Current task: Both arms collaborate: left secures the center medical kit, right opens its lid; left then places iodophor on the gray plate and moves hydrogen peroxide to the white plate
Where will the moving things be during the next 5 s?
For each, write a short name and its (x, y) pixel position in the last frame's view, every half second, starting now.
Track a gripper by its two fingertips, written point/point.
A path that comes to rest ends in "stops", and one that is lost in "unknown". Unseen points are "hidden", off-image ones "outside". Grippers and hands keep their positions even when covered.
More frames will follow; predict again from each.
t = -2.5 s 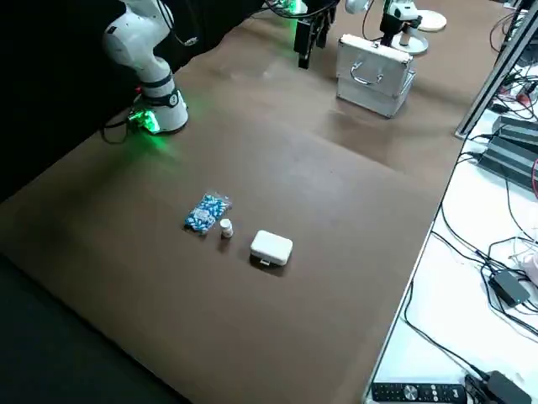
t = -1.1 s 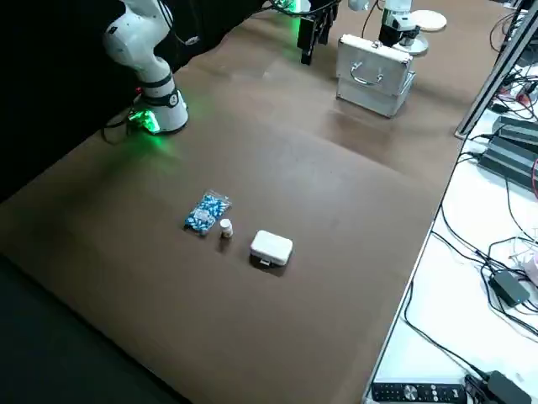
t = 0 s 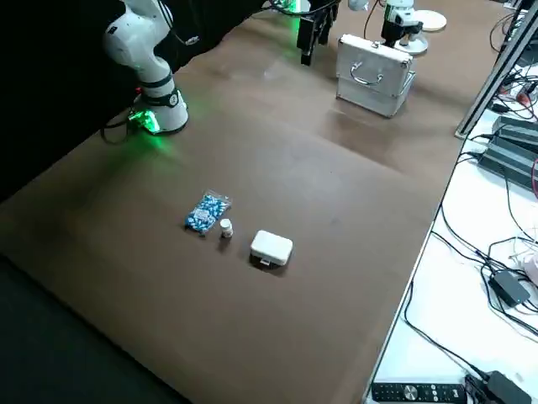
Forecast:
white bottle with green label: hidden hidden (409, 31) hidden hidden hidden hidden hidden hidden hidden (432, 0)
right gripper: (384, 56)/(393, 54) (391, 43)/(401, 40) (398, 31)/(408, 25) outside outside outside outside outside outside outside outside

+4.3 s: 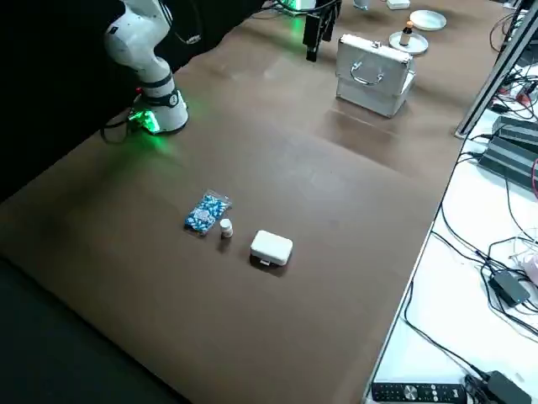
white bottle with green label: hidden (432, 0) (431, 4) (429, 9) stops

